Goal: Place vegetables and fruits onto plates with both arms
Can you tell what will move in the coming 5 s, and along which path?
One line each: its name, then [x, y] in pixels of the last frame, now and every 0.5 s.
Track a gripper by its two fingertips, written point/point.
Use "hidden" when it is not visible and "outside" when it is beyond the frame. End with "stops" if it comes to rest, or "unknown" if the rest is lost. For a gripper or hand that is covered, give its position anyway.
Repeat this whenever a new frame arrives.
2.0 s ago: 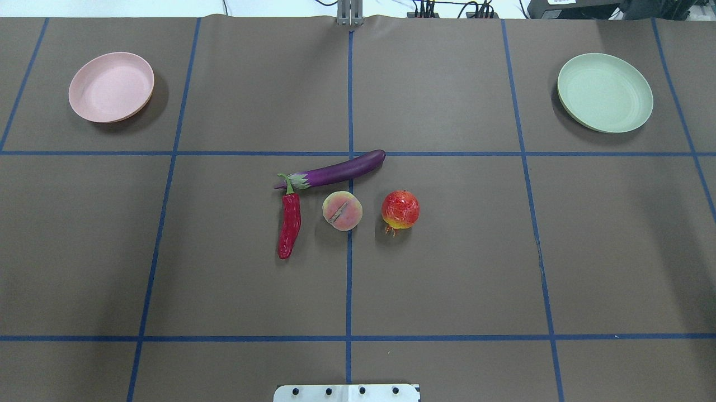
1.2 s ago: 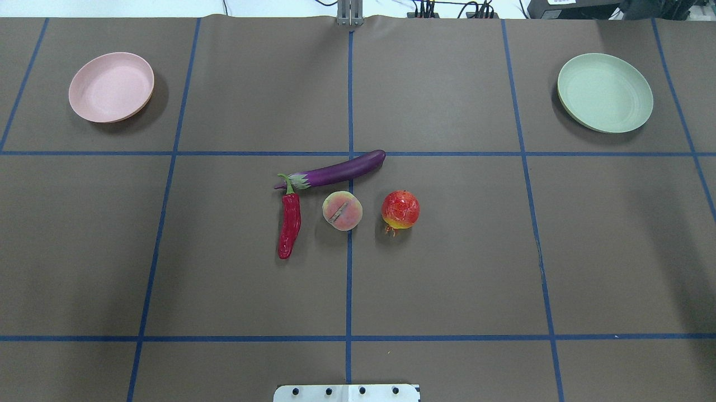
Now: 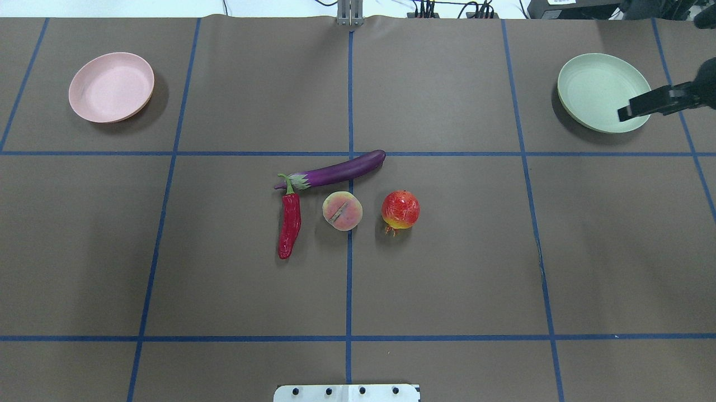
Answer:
red pomegranate: [401, 210] [401, 210] [401, 210] [401, 210] [413, 195] [433, 171] [454, 146] [515, 113] [599, 94] [631, 100] [626, 97]
robot's left gripper: outside outside outside outside outside outside outside [1, 89]/[38, 98] [8, 89]/[46, 98] [42, 90]/[81, 96] [161, 133]/[203, 137]
robot's right gripper: [620, 117]/[660, 111] [492, 139]/[537, 137] [407, 166]/[451, 167] [382, 190]/[424, 191] [383, 209]/[422, 209] [385, 210]/[421, 210] [414, 163]/[450, 163] [499, 112]/[535, 106] [580, 96]/[610, 88] [612, 101]/[642, 94] [601, 85]/[636, 79]

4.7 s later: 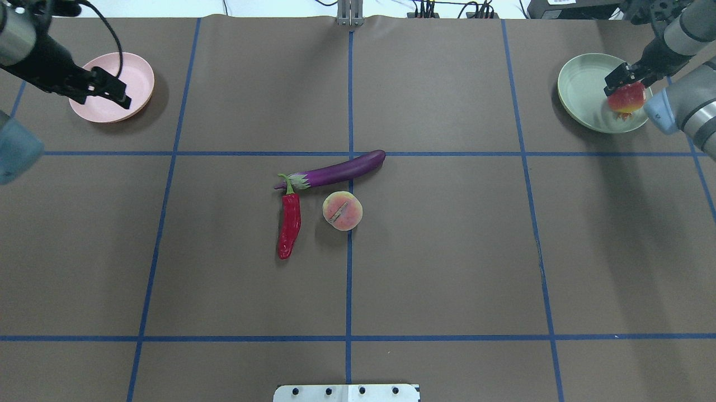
red chili pepper: [290, 221] [290, 221] [290, 221] [290, 221] [289, 221] [277, 192] [251, 154] [185, 106] [123, 84] [117, 86] [110, 88]
robot's left gripper: [91, 102]/[132, 107] [208, 161]/[249, 165] [255, 200]/[295, 203] [269, 210]/[305, 213] [284, 214]/[303, 216] [285, 200]/[298, 201] [252, 146]/[266, 148] [184, 99]/[198, 102] [114, 76]/[126, 80] [89, 67]/[107, 75] [79, 57]/[114, 71]
robot's right gripper: [607, 94]/[641, 86] [596, 78]/[631, 73] [582, 62]/[619, 60] [580, 61]/[617, 59] [577, 58]/[614, 56] [561, 53]/[600, 52] [491, 77]/[532, 81] [436, 117]/[479, 123] [377, 157]/[421, 165] [339, 184]/[383, 193] [325, 211]/[368, 216]

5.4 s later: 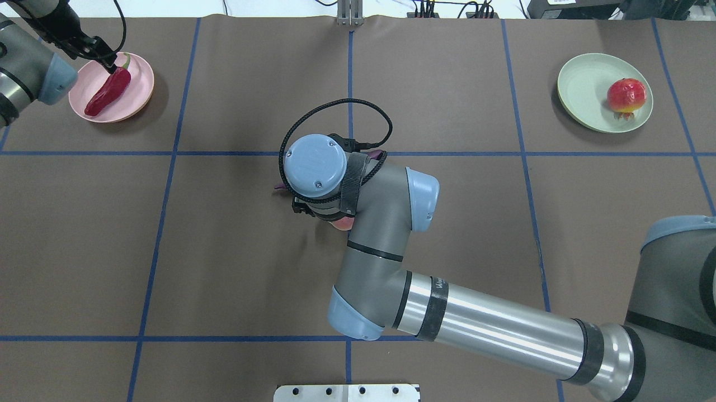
yellow-pink peach: [342, 211] [348, 205] [352, 194] [426, 151] [502, 107] [578, 63] [590, 77] [598, 96] [585, 99] stops
robot's left gripper: [79, 57]/[113, 71] [79, 57]/[114, 71] [79, 57]/[114, 71] [89, 51]/[127, 62] [146, 75]/[184, 78] [226, 101]/[264, 101] [274, 121]/[312, 121] [299, 137]/[336, 144] [309, 137]/[338, 159] [321, 159]/[343, 186] [318, 160]/[340, 188]
robot's right gripper: [317, 214]/[359, 216] [327, 217]/[367, 216] [335, 202]/[370, 201] [372, 147]/[409, 145] [480, 89]/[517, 83] [558, 72]/[591, 65] [590, 76]/[623, 70] [593, 75]/[629, 68] stops

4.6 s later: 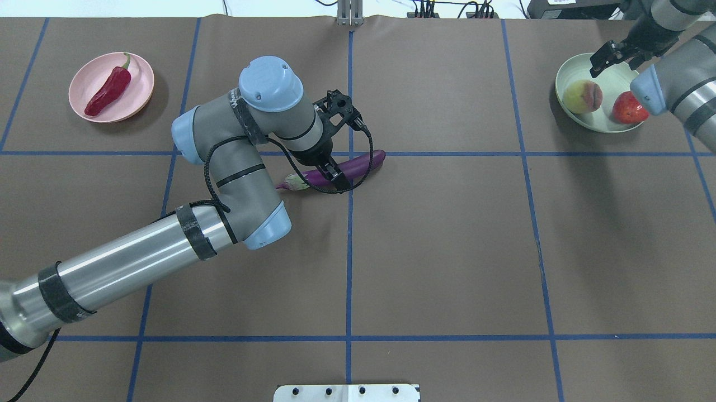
purple eggplant: [335, 172] [335, 172] [335, 172] [335, 169] [326, 155] [274, 122] [184, 84] [123, 67] [124, 79] stops
robot's left gripper: [321, 159]/[343, 187] [318, 160]/[340, 188] [314, 165]/[335, 191] [311, 171]/[328, 192] [313, 167]/[321, 178] [261, 134]/[271, 144] [171, 96]/[183, 103] [103, 76]/[115, 83] [88, 68]/[107, 81] [73, 62]/[106, 82] [25, 56]/[60, 73]
robot's right gripper: [593, 75]/[629, 68] [593, 76]/[629, 68] [593, 76]/[629, 68] [593, 76]/[629, 68] [593, 76]/[629, 68] [592, 74]/[628, 66] [590, 71]/[627, 63] [594, 70]/[630, 62] [628, 68]/[665, 63] [672, 73]/[711, 70] outside

